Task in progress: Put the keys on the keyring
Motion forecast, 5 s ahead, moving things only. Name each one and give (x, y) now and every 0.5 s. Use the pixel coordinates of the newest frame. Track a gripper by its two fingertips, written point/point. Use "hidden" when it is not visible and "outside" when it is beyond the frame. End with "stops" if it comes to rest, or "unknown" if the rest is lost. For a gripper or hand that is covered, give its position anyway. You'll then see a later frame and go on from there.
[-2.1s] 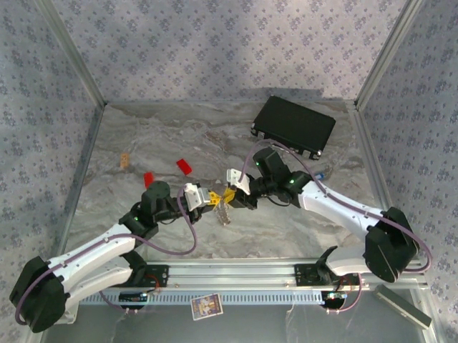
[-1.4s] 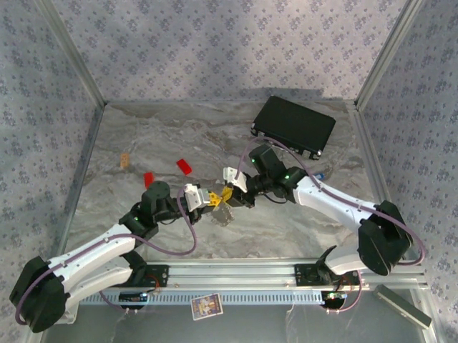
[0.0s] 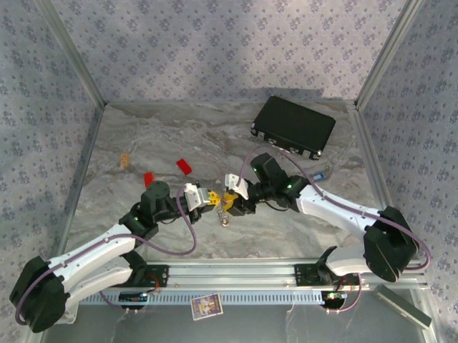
metal keyring plate with small rings: (223, 210) (223, 210) (223, 209) (222, 209) (221, 209) (209, 211) (196, 212) (190, 212) (201, 208) (212, 205) (220, 202)
key with red tag: hidden hidden hidden (226, 196) (228, 197) hidden hidden hidden hidden hidden (241, 188)
robot's left gripper: (220, 198)/(220, 198) (220, 198)/(220, 198) (220, 198)/(220, 198) (219, 198)/(219, 198) (220, 199)/(221, 199) (216, 186)/(221, 199) (166, 156)/(186, 165) (132, 160)/(157, 158) (140, 162)/(164, 162) (145, 163)/(169, 164) (164, 165)/(186, 169)
robot's right gripper: (223, 209)/(224, 201) (222, 203)/(223, 201) (225, 198)/(225, 198) (228, 198)/(228, 197) (229, 198)/(229, 198) (232, 195)/(232, 195) (214, 193)/(214, 192) (199, 196)/(199, 196) (229, 189)/(229, 189) (244, 192)/(245, 189) (243, 180)/(248, 173)

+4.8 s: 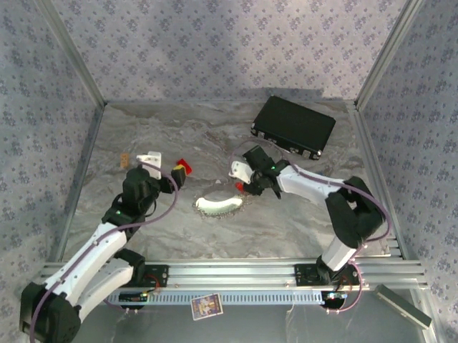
metal keyring plate with small rings: (220, 202) (220, 202) (220, 202) (220, 202) (220, 202) (222, 204) (222, 205) (220, 204) (219, 204) (219, 203) (218, 190)
robot's left gripper: (157, 164)/(180, 166) (167, 166)/(189, 167) (169, 167)/(189, 166) (170, 166)/(190, 164) (169, 166)/(189, 164) (163, 164)/(184, 163) (160, 164)/(181, 164) (160, 166)/(181, 165) (160, 166)/(181, 165) (165, 166)/(184, 167) (184, 160)/(193, 165)
robot's right gripper: (247, 187)/(250, 179) (238, 197)/(244, 193) (242, 209)/(248, 208) (241, 209)/(243, 209) (240, 207)/(240, 207) (243, 208)/(243, 208) (245, 210)/(246, 210) (244, 209)/(244, 209) (243, 209)/(244, 208) (241, 197)/(242, 197) (230, 182)/(230, 181)

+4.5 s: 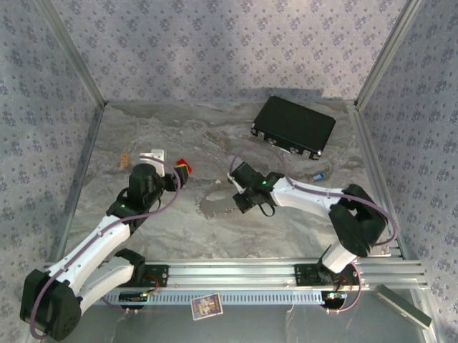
metal keyring plate with small rings: (219, 203) (218, 189) (216, 200) (217, 208) (217, 211) stops
robot's left gripper: (164, 166)/(183, 166) (181, 159)/(192, 164) (208, 181)/(212, 188) (219, 193)/(220, 199) (221, 197)/(222, 201) (223, 201)/(223, 201) stops
robot's right gripper: (242, 200)/(242, 200) (231, 181)/(231, 181) (226, 189)/(226, 189) (224, 196)/(224, 195) (224, 198)/(224, 198) (224, 201)/(224, 200) (231, 205)/(232, 197) (227, 203)/(228, 199) (226, 203)/(226, 200) stops

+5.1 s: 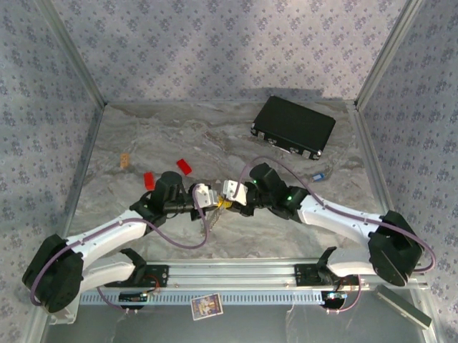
metal keyring plate with small rings: (215, 213) (223, 205) (225, 204) stops
robot's left gripper: (222, 201)/(222, 201) (221, 194)/(221, 194) stops
robot's right gripper: (224, 203)/(225, 198) (253, 184)/(261, 178) (290, 182)/(300, 184) (306, 182)/(315, 185) (309, 177)/(316, 178) (311, 180)/(316, 181) (311, 179)/(316, 179) (313, 179)/(315, 179) (307, 175)/(307, 175) (278, 163)/(278, 163) (259, 206)/(259, 206)

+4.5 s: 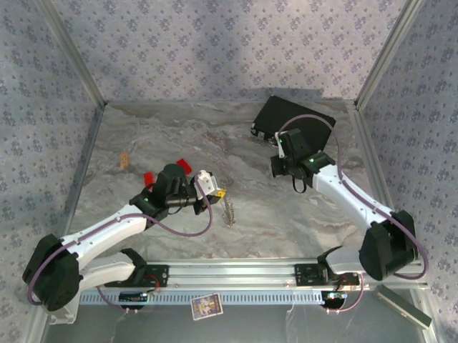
robot's right gripper: (278, 162)/(279, 162) (259, 206)/(259, 206) (252, 208)/(252, 208) (250, 203)/(250, 203) (251, 202)/(253, 201) (250, 202)/(253, 202) (250, 199)/(251, 199) (249, 200)/(252, 199) (249, 201)/(252, 200) (251, 201)/(252, 201) (251, 196)/(251, 196)

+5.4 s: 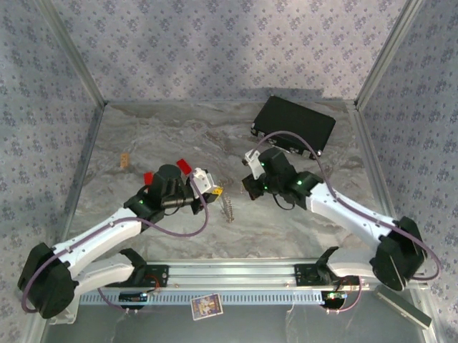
key with blue tag: (243, 191) (234, 192) hidden hidden (230, 196) (228, 197) (228, 196) (228, 195) (228, 193) hidden hidden
robot's right gripper: (244, 181)/(245, 181) (233, 187)/(233, 187) (228, 190)/(228, 190) (228, 187)/(228, 187) (232, 184)/(232, 184) (226, 191)/(226, 190) (226, 188)/(226, 187) (225, 188)/(225, 187) (226, 185)/(226, 185) (227, 185)/(227, 185) (231, 188)/(234, 179)

